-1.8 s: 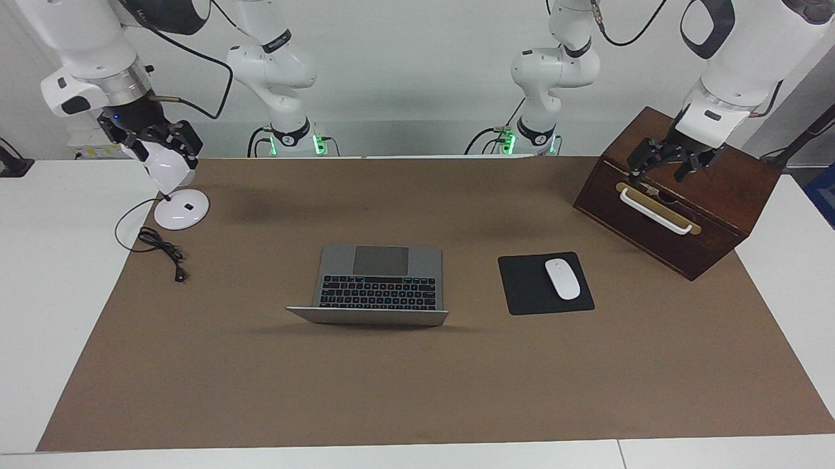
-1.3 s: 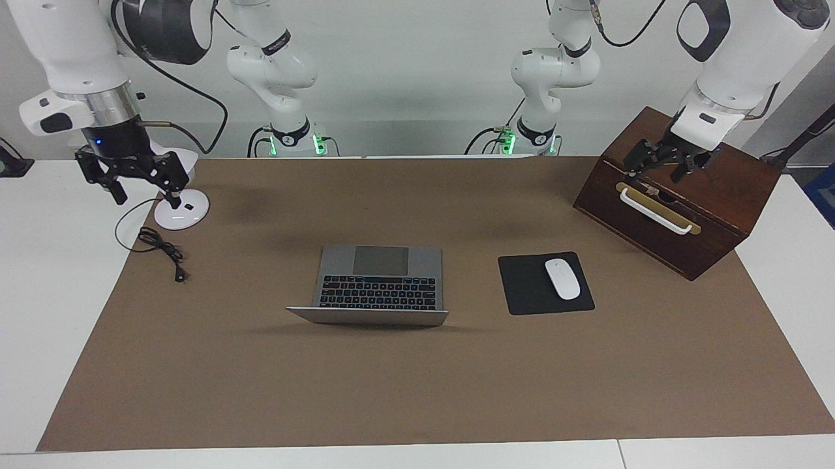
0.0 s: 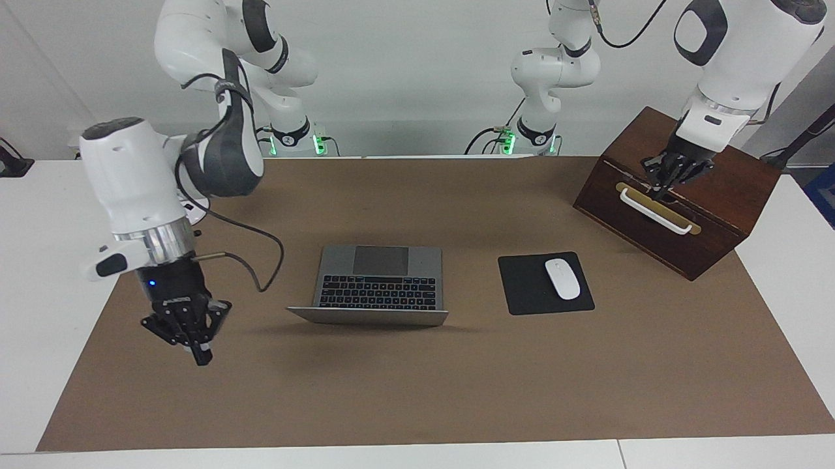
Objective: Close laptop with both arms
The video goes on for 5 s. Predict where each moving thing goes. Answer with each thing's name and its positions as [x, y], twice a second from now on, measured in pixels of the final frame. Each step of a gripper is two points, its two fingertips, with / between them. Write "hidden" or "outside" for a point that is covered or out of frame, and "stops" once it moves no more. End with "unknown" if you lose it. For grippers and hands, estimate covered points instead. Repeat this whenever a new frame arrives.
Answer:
robot's left gripper: [658, 196]/[659, 196] [658, 217]/[658, 216] [615, 231]/[615, 231] [558, 242]/[558, 242] [496, 252]/[496, 252] [457, 249]/[458, 249] [443, 258]/[443, 258] [433, 261]/[434, 261] stops
robot's right gripper: [225, 374]/[226, 374] [293, 380]/[293, 380] [366, 363]/[366, 363] [378, 354]/[379, 354] [358, 351]/[358, 351] [356, 340]/[357, 340] [341, 331]/[341, 331] [342, 331]/[343, 331] [342, 331]/[343, 331] [346, 325]/[347, 325] [353, 308]/[354, 308]

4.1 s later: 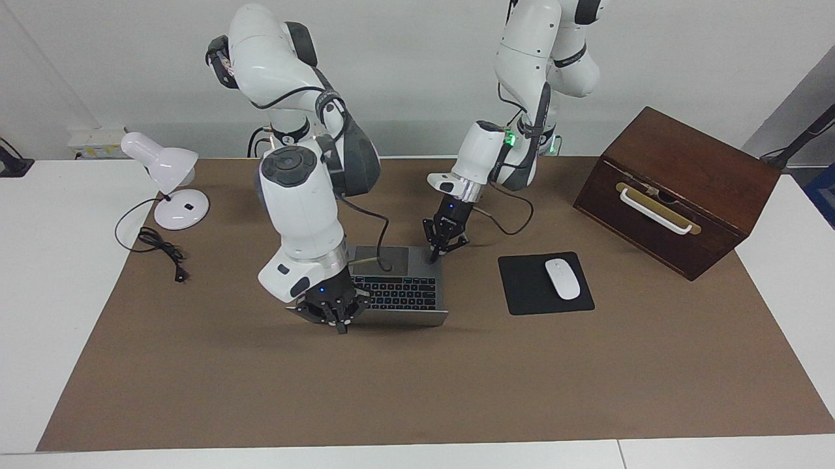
robot's right gripper: [342, 331]/[343, 331] [347, 323]/[347, 323] [354, 307]/[355, 307] [362, 297]/[362, 297] [379, 271]/[379, 271] [381, 261]/[381, 261] stops

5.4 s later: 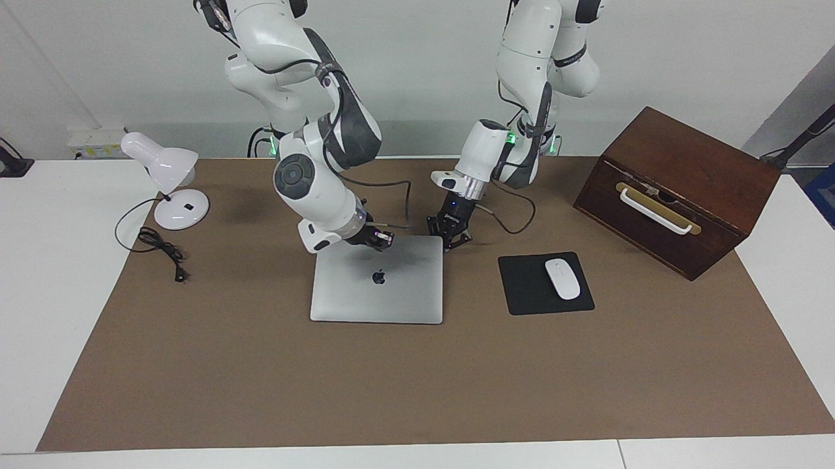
robot's left gripper: [436, 259]/[437, 259] [437, 259]/[437, 259] [457, 252]/[458, 252] [480, 231]/[481, 231] [523, 216]/[542, 222] [574, 212]/[613, 217] [619, 203]/[660, 204] [640, 160]/[685, 162] [631, 168]/[673, 168] stops
robot's right gripper: [380, 249]/[380, 249] [311, 232]/[312, 232] [252, 220]/[253, 220] [209, 216]/[221, 215] [152, 196]/[199, 195] [162, 182]/[208, 184] [163, 176]/[208, 179] [166, 176]/[211, 179] stops

